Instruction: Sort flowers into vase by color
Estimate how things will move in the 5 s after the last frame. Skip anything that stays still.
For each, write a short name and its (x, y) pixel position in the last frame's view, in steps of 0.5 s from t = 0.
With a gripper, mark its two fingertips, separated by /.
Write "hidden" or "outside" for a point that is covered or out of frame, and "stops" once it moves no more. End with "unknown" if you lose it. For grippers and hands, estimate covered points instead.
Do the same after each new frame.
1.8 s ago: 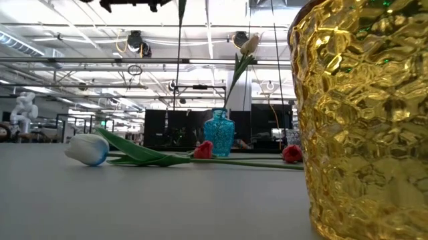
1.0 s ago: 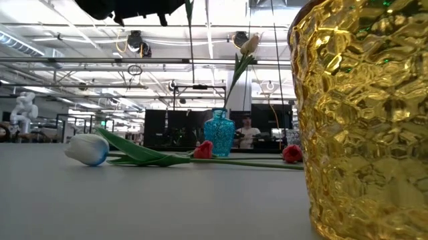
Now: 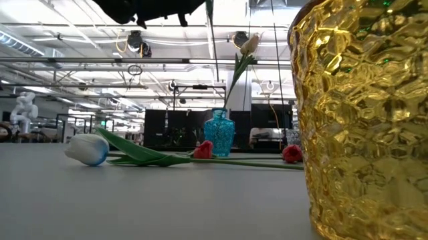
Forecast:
pale pink tulip: (212, 28) (215, 37) (217, 44) (219, 49) (220, 49) (221, 49) (223, 54) (225, 59) (224, 64) (224, 68) (222, 75)
robot's left gripper: outside (217, 9)/(217, 9) (219, 15)/(219, 15) (221, 19)/(221, 19) (222, 19)/(222, 18) (224, 18)/(224, 17) (228, 24)/(228, 24) (229, 30)/(229, 29) (230, 35)/(230, 35) (230, 40)/(230, 39) (229, 48)/(229, 47)

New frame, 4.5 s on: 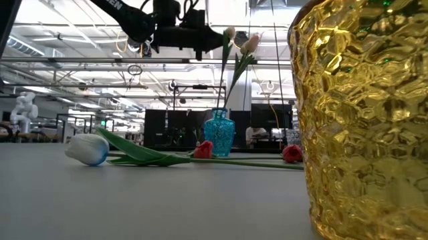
pale pink tulip: (224, 68) (222, 75) (220, 81) (219, 88) stops
robot's left gripper: (230, 40)/(230, 39) (229, 48)/(229, 47) (227, 58)/(228, 54) (225, 65)/(226, 60) (223, 50)/(223, 44) (217, 43)/(214, 35) (196, 55)/(190, 48) (192, 32)/(186, 25) outside outside (124, 10)/(118, 3)

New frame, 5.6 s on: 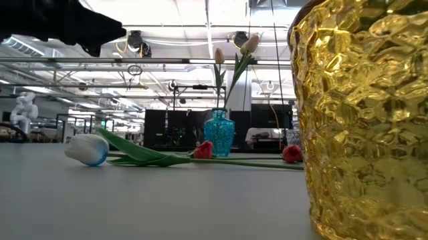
robot's left gripper: (126, 32)/(121, 26) (123, 53)/(118, 48) (121, 63)/(116, 58) stops
robot's right gripper: (333, 22)/(332, 27) (373, 48)/(371, 53) (394, 65)/(395, 71) (397, 85)/(402, 88) (415, 108)/(419, 107) (418, 116)/(422, 113) (417, 143)/(420, 140) (407, 151)/(409, 147) (396, 151)/(402, 148) (400, 161)/(406, 158) (416, 165)/(421, 163)

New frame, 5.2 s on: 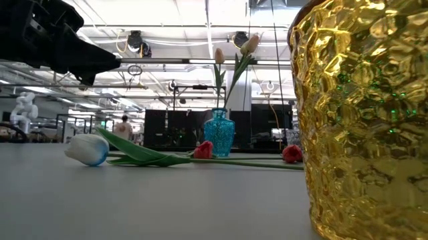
red tulip: hidden hidden hidden hidden hidden hidden hidden hidden (282, 27) (277, 30) (274, 33)
robot's left gripper: (119, 63)/(114, 57) (119, 63)/(114, 57) (119, 63)/(114, 57) (119, 63)/(114, 57) (119, 63)/(114, 57) (119, 63)/(114, 57) (119, 63)/(114, 57) (120, 57)/(115, 50) (122, 29)/(117, 20) outside outside
robot's right gripper: (421, 165)/(426, 162) outside outside outside (427, 159)/(427, 159) (419, 135)/(419, 135) (381, 121)/(381, 121) (350, 91)/(350, 92) (290, 44)/(290, 44) (266, 13)/(266, 13) (262, 4)/(262, 4)

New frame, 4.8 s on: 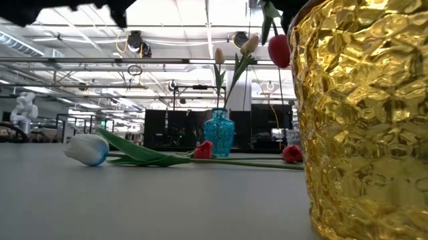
red tulip: (274, 32) (274, 34) (271, 32) (272, 29) (273, 26) (271, 24) (263, 24) (259, 26) (257, 28) (254, 32) (234, 35)
robot's right gripper: (262, 4)/(262, 4) (263, 4)/(263, 4) outside outside outside outside outside outside outside outside outside/(278, 7)

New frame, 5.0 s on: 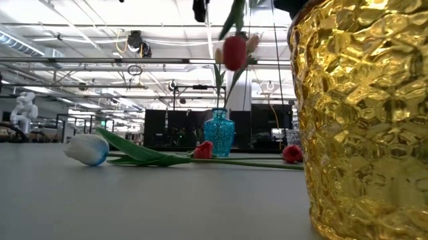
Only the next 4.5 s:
red tulip: (236, 35) (204, 36) (200, 38) (195, 36) (189, 29) (174, 14) (168, 4) hidden hidden hidden
robot's right gripper: outside/(275, 7) (303, 29)/(298, 35) (302, 35)/(299, 37) (292, 4)/(289, 6) outside outside outside outside outside outside

